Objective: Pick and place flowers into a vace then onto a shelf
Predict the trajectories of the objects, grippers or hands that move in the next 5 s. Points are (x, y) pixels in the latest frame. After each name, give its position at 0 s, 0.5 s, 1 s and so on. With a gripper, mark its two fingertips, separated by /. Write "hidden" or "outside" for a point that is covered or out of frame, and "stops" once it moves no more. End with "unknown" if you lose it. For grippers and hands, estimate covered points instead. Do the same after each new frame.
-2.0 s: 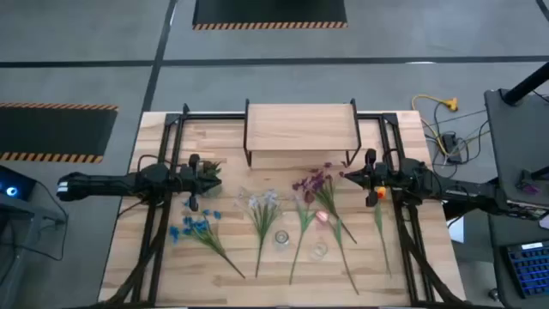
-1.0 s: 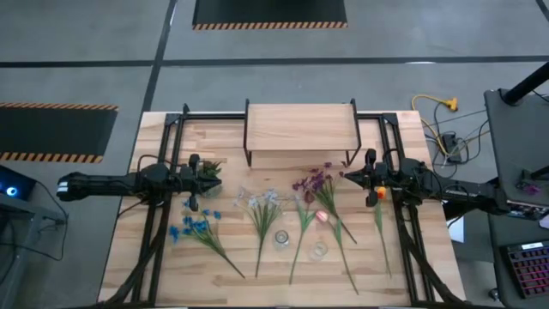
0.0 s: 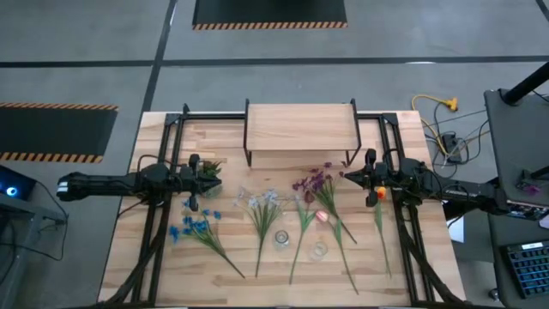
robot's right gripper: (344, 176)/(344, 176) (344, 176)/(344, 176) (344, 176)/(344, 176) (344, 176)/(344, 176) (344, 176)/(344, 176) (344, 176)/(344, 176) (344, 176)/(344, 176) (345, 173)/(345, 173) (346, 171)/(346, 168) (347, 163)/(347, 155) (348, 158)/(352, 153)

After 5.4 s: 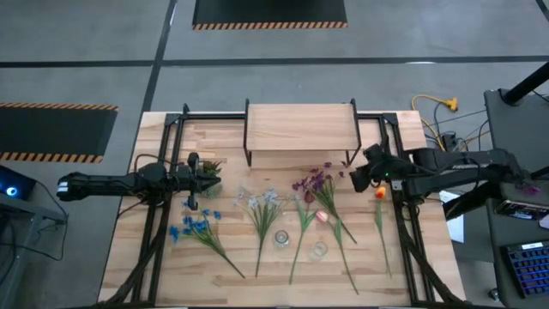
orange-yellow tulip: (381, 223) (381, 223) (381, 223) (381, 223) (381, 223) (381, 223) (380, 223) (378, 221) (371, 215) (359, 192) (350, 172)
robot's right gripper: (350, 175)/(356, 171) (358, 200)/(366, 196) (369, 213)/(383, 208) (375, 213)/(389, 209) (371, 214)/(386, 211) (373, 221)/(386, 218) (373, 221)/(380, 220) (379, 222)/(379, 222) (362, 212)/(362, 212) (355, 190)/(355, 190) (345, 172)/(345, 172)

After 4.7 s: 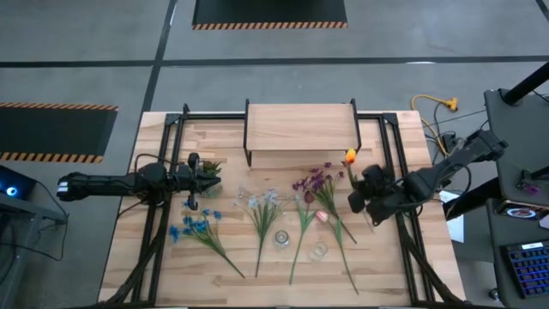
orange-yellow tulip: (355, 183) (348, 168) (343, 166) (333, 191) (337, 216) (330, 226) (323, 233) (317, 237) (313, 240) (312, 237) (302, 238)
robot's right gripper: (351, 183)/(351, 183) (341, 169)/(341, 169) (334, 174)/(334, 174) (328, 198)/(328, 198) (331, 226)/(331, 226) (323, 233)/(323, 233) (315, 243)/(315, 243) (314, 246)/(314, 246) (312, 245)/(312, 245) (315, 248)/(315, 237) (328, 241)/(327, 225)

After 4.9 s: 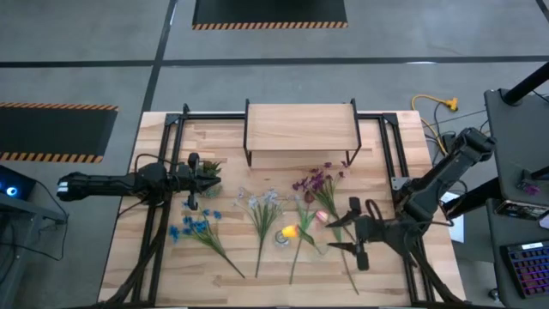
purple flower bunch: (323, 192) (323, 192) (323, 192) (323, 192) (323, 192) (323, 192) (323, 192) (323, 192) (322, 192) (322, 189) (321, 179)
robot's right gripper: (327, 242)/(326, 226) (330, 236)/(331, 222) (331, 230)/(333, 217) (335, 221)/(340, 210) (333, 214)/(339, 204) (332, 210)/(340, 202) (332, 213)/(339, 205) (331, 214)/(338, 206) (333, 213)/(336, 210) (337, 208)/(337, 208) (335, 196)/(335, 196)

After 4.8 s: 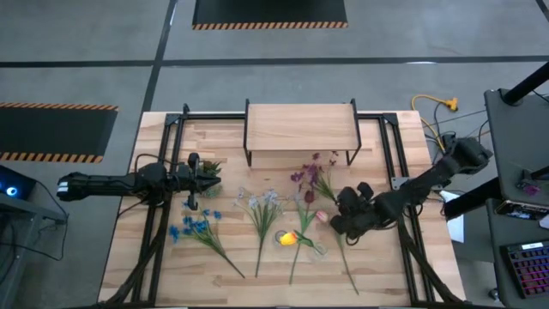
purple flower bunch: (322, 185) (319, 172) (318, 183) (330, 203) (333, 216) (325, 227) (317, 235) (308, 239) (307, 241) stops
robot's right gripper: (336, 202)/(336, 202) (336, 185)/(336, 184) (331, 201)/(331, 201) (337, 216)/(337, 215) (324, 229)/(324, 228) (317, 236)/(317, 236) (313, 243)/(313, 242) (310, 246)/(310, 246) (312, 249)/(312, 249) stops

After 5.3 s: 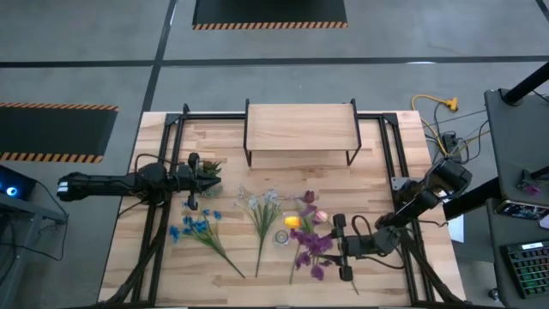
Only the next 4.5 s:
purple flower bunch: (312, 242) (323, 249) stops
robot's right gripper: (313, 254)/(312, 242) (326, 258)/(323, 242) (331, 252)/(328, 236) (333, 248)/(332, 233) (339, 241)/(341, 229) (338, 247)/(342, 237) (336, 243)/(343, 234) (334, 241)/(341, 232) (338, 239)/(342, 234) (345, 234)/(345, 234)

